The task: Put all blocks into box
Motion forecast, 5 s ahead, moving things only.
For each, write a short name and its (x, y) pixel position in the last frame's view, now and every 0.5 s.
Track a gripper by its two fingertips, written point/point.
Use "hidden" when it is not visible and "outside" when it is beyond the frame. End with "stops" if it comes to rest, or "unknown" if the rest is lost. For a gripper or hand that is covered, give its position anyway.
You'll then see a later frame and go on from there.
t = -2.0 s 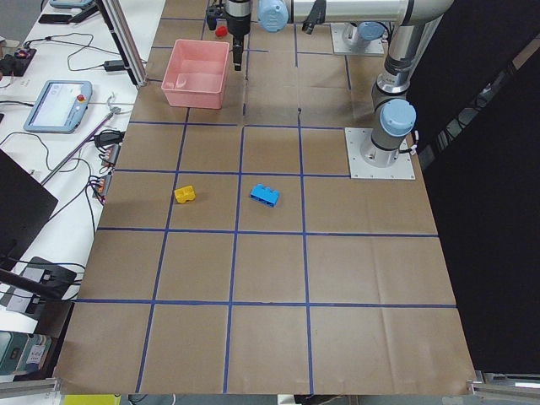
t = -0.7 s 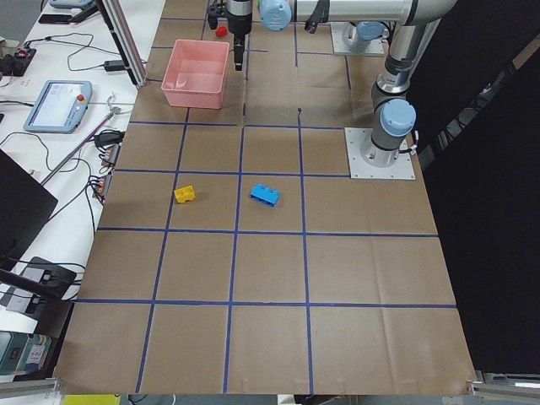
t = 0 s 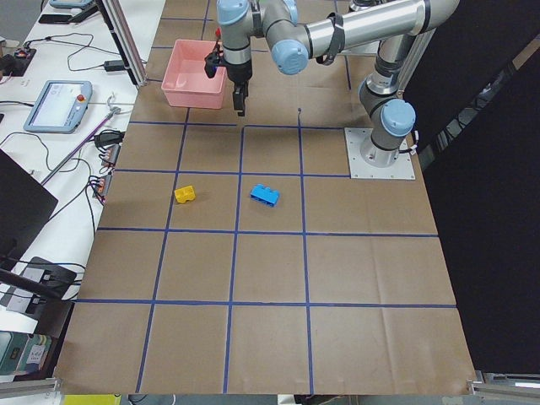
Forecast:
blue block: (264, 195) (264, 195) (264, 195) (265, 196) (253, 189) (242, 182) (235, 176) (232, 170) stops
black robot gripper: (241, 116)/(240, 109) (241, 169)/(243, 160) (246, 195)/(251, 185) (255, 208)/(262, 197) (246, 196)/(252, 187) (237, 184)/(241, 178) (222, 154)/(224, 149) (202, 114)/(203, 111) (198, 103)/(200, 97) (219, 92)/(220, 86) (236, 84)/(237, 78)

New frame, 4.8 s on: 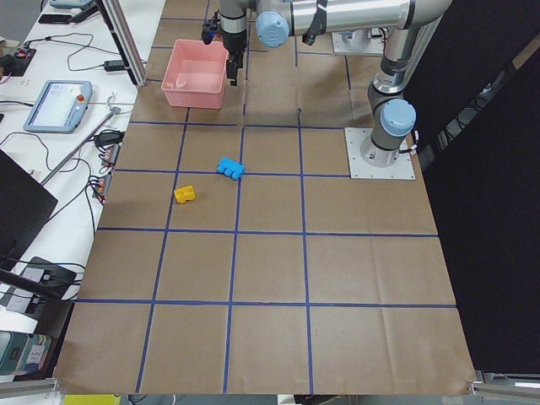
black robot gripper: (233, 85)/(234, 79) (242, 81)/(243, 75) (249, 79)/(249, 73) (248, 82)/(248, 76) (247, 83)/(248, 78) stops

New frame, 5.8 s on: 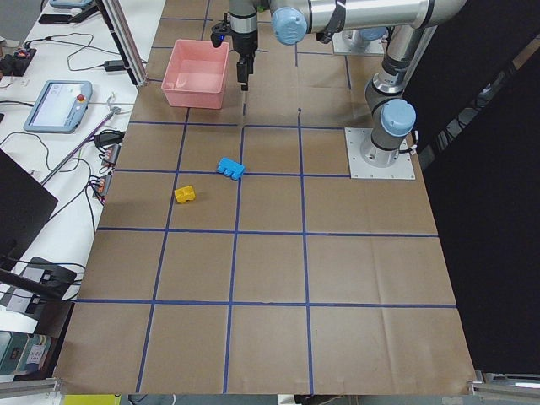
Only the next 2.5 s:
black robot gripper: (244, 90)/(245, 84) (234, 121)/(238, 113) (224, 151)/(232, 143) (217, 175)/(228, 166) stops

